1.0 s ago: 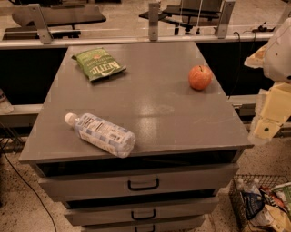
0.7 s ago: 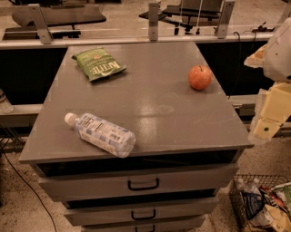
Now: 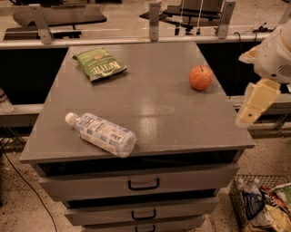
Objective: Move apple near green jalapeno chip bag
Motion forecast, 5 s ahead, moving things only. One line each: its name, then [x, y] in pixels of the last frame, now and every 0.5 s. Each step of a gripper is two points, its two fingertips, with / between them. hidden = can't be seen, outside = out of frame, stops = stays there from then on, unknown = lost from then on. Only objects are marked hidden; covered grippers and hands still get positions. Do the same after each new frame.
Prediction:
red apple: [200, 77] [200, 77] [200, 77] [200, 77] [200, 77] [200, 76] [200, 70] [194, 69] [180, 64] [151, 57] [128, 57]
robot gripper: [241, 124]/[240, 59] [225, 106]/[234, 51] [208, 94]/[224, 49] [202, 91]/[215, 56] [197, 88]/[206, 63] [193, 84]/[200, 66] [193, 79]/[199, 61] [187, 78]/[192, 60] [173, 73]/[179, 55] [145, 66]/[150, 48] [122, 66]/[127, 48]

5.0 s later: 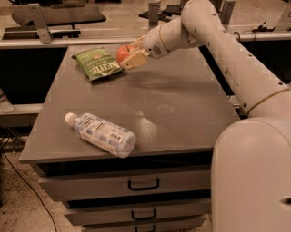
red apple: [128, 57] [125, 63] [125, 65] [127, 65] [128, 64] [138, 67] [142, 65] [138, 67] stops
robot gripper: [122, 66]/[127, 48] [119, 71]/[124, 53] [119, 73]/[124, 56] [121, 74]/[125, 55] [123, 74]/[127, 55] [126, 82]/[137, 46] [125, 82]/[136, 47] [124, 81]/[135, 47] [126, 81]/[137, 47] [132, 81]/[144, 47] [142, 79]/[155, 46]

